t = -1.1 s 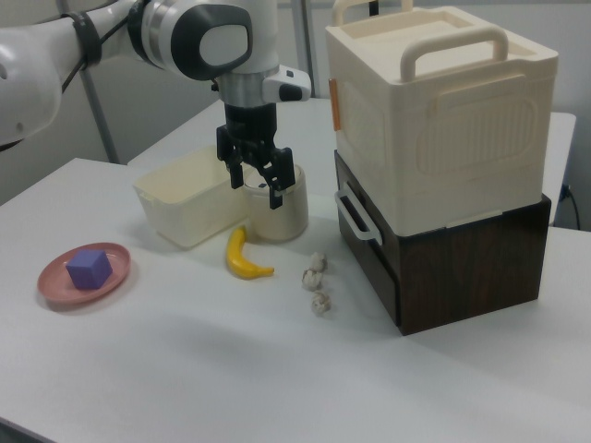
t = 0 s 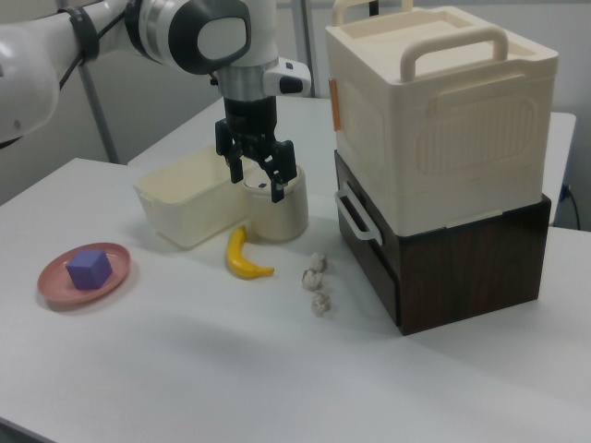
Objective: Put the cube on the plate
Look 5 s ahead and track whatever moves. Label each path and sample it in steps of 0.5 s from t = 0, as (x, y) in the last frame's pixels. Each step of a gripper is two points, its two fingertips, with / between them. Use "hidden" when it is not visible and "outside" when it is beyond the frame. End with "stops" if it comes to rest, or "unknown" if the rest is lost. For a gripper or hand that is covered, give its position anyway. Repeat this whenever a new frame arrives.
purple cube: (89, 269) (89, 269) (89, 269) (89, 269) (89, 269) (89, 269) (89, 269) (87, 270) (82, 270) (105, 262) (140, 250)
gripper: (278, 200)/(240, 183) (270, 213)/(229, 199) (256, 217)/(215, 204) (269, 212)/(226, 199) (267, 211)/(224, 199) (209, 213)/(166, 204) (131, 228)/(90, 225) (103, 254)/(65, 253) (95, 266)/(60, 267) (103, 244)/(82, 244) (197, 242)/(175, 240)

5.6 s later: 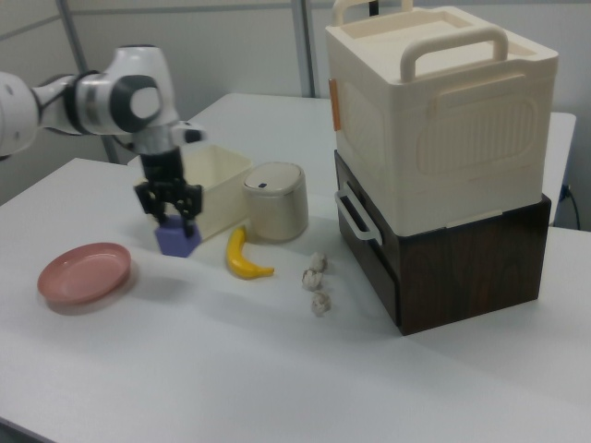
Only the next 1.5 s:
purple cube: (178, 236) (103, 244) (93, 252) (104, 260)
gripper: (190, 236)/(168, 234) (117, 236)/(96, 235) (96, 254)/(72, 253) (110, 233)/(80, 230)

